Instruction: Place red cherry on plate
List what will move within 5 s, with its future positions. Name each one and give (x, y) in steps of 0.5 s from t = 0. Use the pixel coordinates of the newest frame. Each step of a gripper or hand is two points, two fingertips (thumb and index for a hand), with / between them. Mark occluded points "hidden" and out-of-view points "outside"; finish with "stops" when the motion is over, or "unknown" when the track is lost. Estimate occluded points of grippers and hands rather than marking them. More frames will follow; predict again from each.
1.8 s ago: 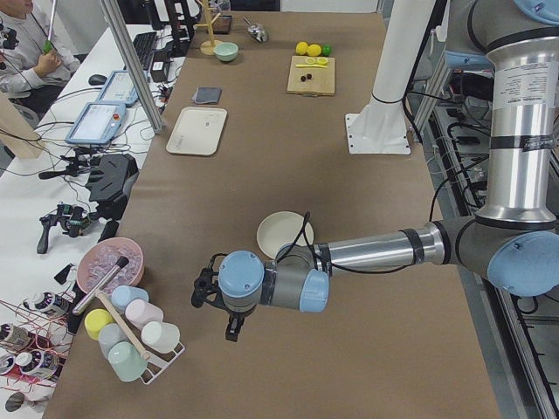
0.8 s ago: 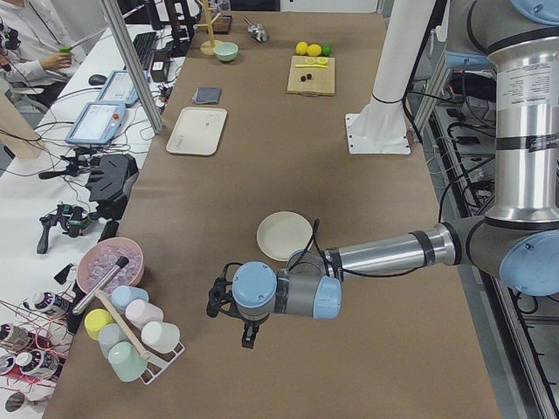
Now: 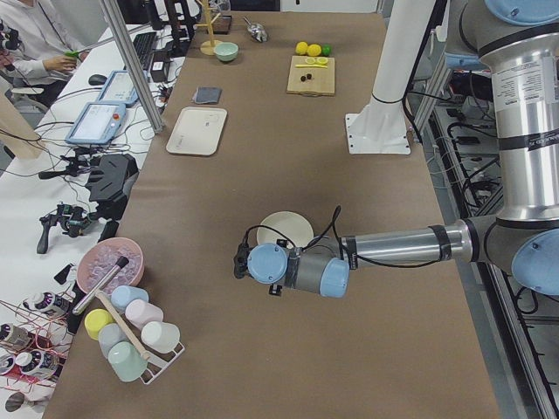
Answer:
cream round plate: (285, 236) (285, 236) (285, 236) (285, 236) (285, 236) (286, 233) (287, 229) (284, 216) (278, 187) (272, 148) (273, 125)
hand on the right: (71, 57)/(76, 60) (72, 58)/(78, 62) (72, 60)/(78, 64) (71, 62)/(77, 66) (69, 63)/(75, 67) (64, 54)/(70, 58) (58, 42)/(63, 47) (51, 23)/(51, 24) (44, 6)/(39, 2) (41, 6)/(35, 2) (38, 5)/(32, 2)
robot's left gripper: (279, 284)/(284, 255) (285, 287)/(291, 259) (283, 287)/(289, 261) (284, 278)/(288, 252) (286, 276)/(290, 253) (289, 263)/(290, 255) (288, 254)/(288, 253) (286, 249)/(286, 248) (282, 213)/(282, 211) (269, 173)/(269, 172) (274, 140)/(274, 140)

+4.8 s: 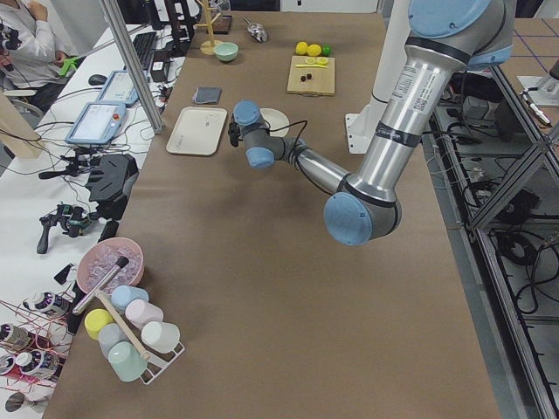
cream round plate: (268, 124) (280, 127) (292, 129) stops
hand on the right: (38, 5)/(32, 2) (38, 5)/(32, 2) (38, 5)/(32, 2) (38, 6)/(32, 2) (38, 6)/(32, 2) (38, 6)/(32, 3) (38, 6)/(32, 3) (45, 15)/(43, 15) (54, 25)/(57, 30) (59, 43)/(65, 48) (61, 65)/(66, 70)
robot's left gripper: (267, 149)/(267, 148) (283, 137)/(283, 137) (292, 143)/(292, 142) (293, 146)/(293, 145) (291, 150)/(291, 134) (283, 158)/(285, 137) (269, 204)/(273, 179) (258, 231)/(263, 205) (259, 236)/(264, 209) stops

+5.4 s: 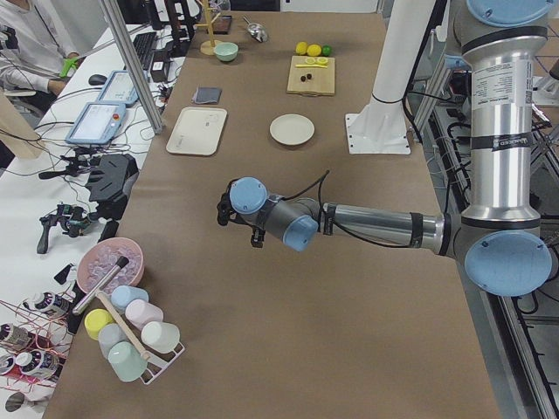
pair of dark red cherries: (306, 78) (306, 78) (306, 78) (306, 78) (306, 78) (306, 78) (306, 78) (306, 78) (305, 74) (303, 63) (300, 52)
robot's left gripper: (261, 240)/(266, 213) (259, 257)/(265, 229) (258, 259)/(263, 231) (254, 256)/(259, 227) (254, 253)/(259, 224) (255, 256)/(258, 227) (253, 256)/(256, 226) (251, 253)/(253, 224) (249, 251)/(252, 221) (248, 243)/(252, 213) (254, 231)/(258, 200)
robot's right gripper: (288, 4)/outside (293, 14)/(292, 8) (298, 40)/(295, 32) (307, 53)/(301, 45) (313, 65)/(304, 56) (311, 75)/(301, 66) (308, 78)/(300, 70) (306, 80)/(299, 74) (303, 80)/(301, 77) (302, 75)/(300, 73) (296, 50)/(294, 48)

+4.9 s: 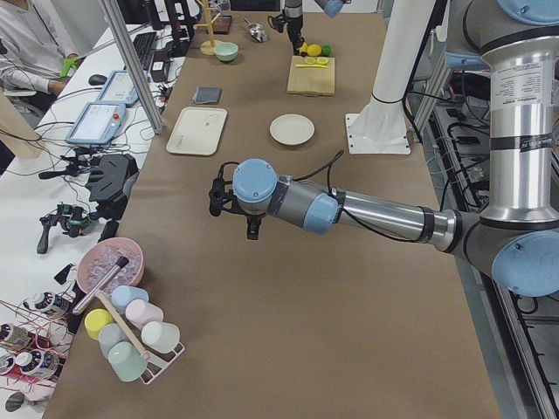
pair of dark red cherries: (300, 53) (299, 40) (298, 60) (299, 83) (301, 104) (296, 123) (293, 128) stops
hand on the right: (63, 82)/(67, 86) (63, 82)/(67, 86) (63, 82)/(67, 86) (63, 82)/(67, 86) (63, 82)/(67, 86) (64, 77)/(69, 81) (72, 52)/(78, 57) outside outside outside (45, 84)/(44, 91)
robot's left gripper: (254, 231)/(257, 200) (259, 237)/(261, 206) (265, 247)/(267, 215) (277, 261)/(278, 229) (284, 269)/(285, 236) (285, 271)/(285, 239) (284, 273)/(284, 240) (285, 275)/(284, 242) (285, 276)/(284, 244) (282, 276)/(282, 243) (269, 274)/(271, 243)
robot's right gripper: (297, 53)/(295, 52) (295, 39)/(293, 37) (291, 58)/(290, 56) (297, 83)/(295, 81) (296, 106)/(295, 104) (291, 125)/(290, 122) (288, 131)/(287, 128) (288, 133)/(285, 125) (295, 114)/(290, 101) (287, 78)/(281, 66) (272, 39)/(267, 27)

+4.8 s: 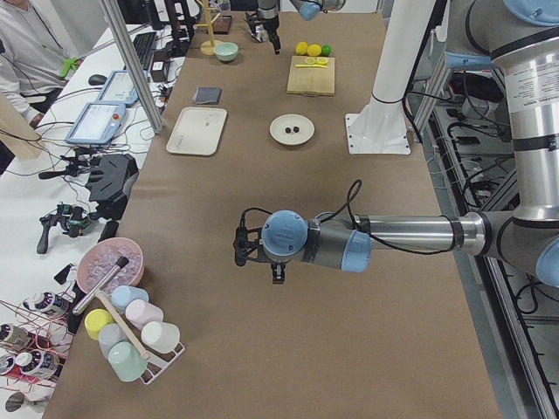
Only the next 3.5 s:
hand on the right: (42, 115)/(38, 124) (50, 37)/(53, 41) (57, 3)/(62, 5) (62, 1)/(68, 1) (61, 29)/(67, 33) (63, 55)/(70, 60) (69, 67)/(75, 71) (70, 69)/(75, 73)
robot's left gripper: (276, 273)/(276, 241) (259, 271)/(264, 241) (257, 258)/(265, 229) (259, 268)/(268, 239) (246, 296)/(256, 267) (237, 302)/(247, 273) (235, 331)/(245, 299) (240, 359)/(248, 323)
robot's right gripper: (277, 54)/(271, 42) (268, 13)/(264, 3) (269, 1)/outside (272, 0)/outside outside stops

